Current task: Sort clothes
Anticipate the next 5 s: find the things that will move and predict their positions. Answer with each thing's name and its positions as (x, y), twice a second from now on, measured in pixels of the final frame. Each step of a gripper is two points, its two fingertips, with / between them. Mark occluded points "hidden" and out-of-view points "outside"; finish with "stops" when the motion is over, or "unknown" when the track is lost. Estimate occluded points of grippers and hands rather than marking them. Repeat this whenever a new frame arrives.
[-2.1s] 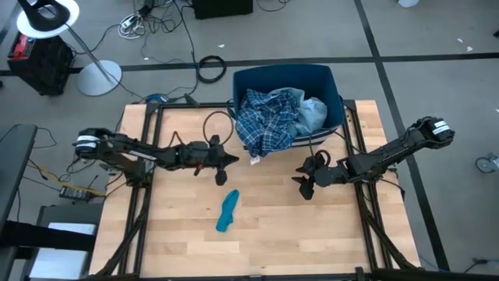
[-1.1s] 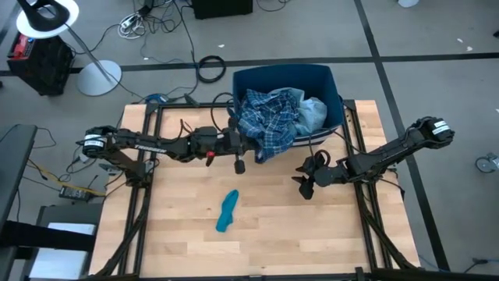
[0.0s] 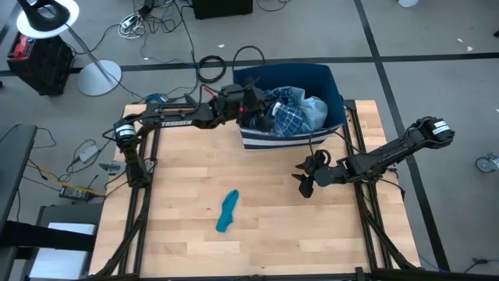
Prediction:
robot's left gripper: (278, 98)/(278, 98) (273, 98)/(273, 98) (277, 103)/(277, 103) (284, 96)/(284, 96) (279, 116)/(279, 116) (279, 113)/(279, 113) (273, 108)/(273, 108) (272, 106)/(272, 106) (242, 123)/(242, 123) (212, 141)/(212, 141) (209, 153)/(209, 153)
robot's right gripper: (292, 175)/(296, 167) (292, 175)/(296, 167) (292, 175)/(296, 167) (292, 175)/(296, 167) (292, 171)/(296, 163) (292, 170)/(296, 162) (291, 170)/(295, 162) (291, 170)/(295, 162) (290, 171)/(294, 163) (285, 170)/(288, 162) (261, 180)/(262, 171)

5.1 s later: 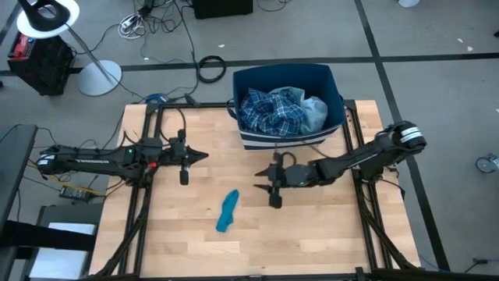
teal sock: (227, 211) (227, 211) (227, 211) (230, 210) (231, 194) (244, 147) (263, 107) (270, 104) stops
robot's left gripper: (209, 155)/(209, 155) (208, 160)/(208, 160) (208, 165)/(208, 165) (208, 165)/(208, 165) (208, 165)/(208, 165) (208, 165)/(208, 165) (208, 165)/(208, 165) (208, 165)/(208, 165) (208, 165)/(208, 165) (208, 170)/(208, 170) (204, 170)/(204, 170)
robot's right gripper: (255, 184)/(256, 175) (237, 196)/(238, 186) (232, 203)/(232, 193) (231, 199)/(232, 196) (234, 190)/(235, 189) (247, 150)/(247, 149) (282, 90)/(282, 90) (281, 108)/(281, 108) (278, 116)/(282, 114) (282, 108)/(289, 102) (292, 101)/(299, 95)

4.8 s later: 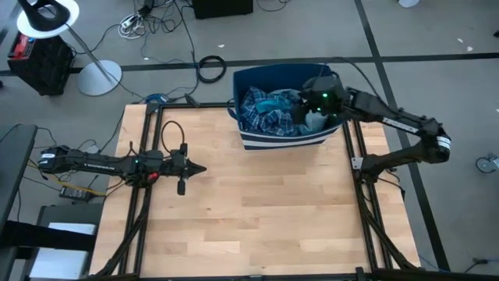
robot's left gripper: (207, 170)/(207, 170) (199, 168)/(199, 168) (196, 166)/(196, 166) (196, 166)/(196, 166) (196, 166)/(196, 166) (196, 166)/(196, 166) (196, 166)/(196, 166) (196, 164)/(196, 164) (193, 161)/(193, 161) stops
robot's right gripper: (290, 101)/(297, 96) (293, 107)/(299, 101) (292, 121)/(296, 114) (305, 143)/(305, 134) (308, 164)/(307, 156) (309, 170)/(308, 162) (306, 164)/(307, 157) (307, 156)/(309, 148) stops

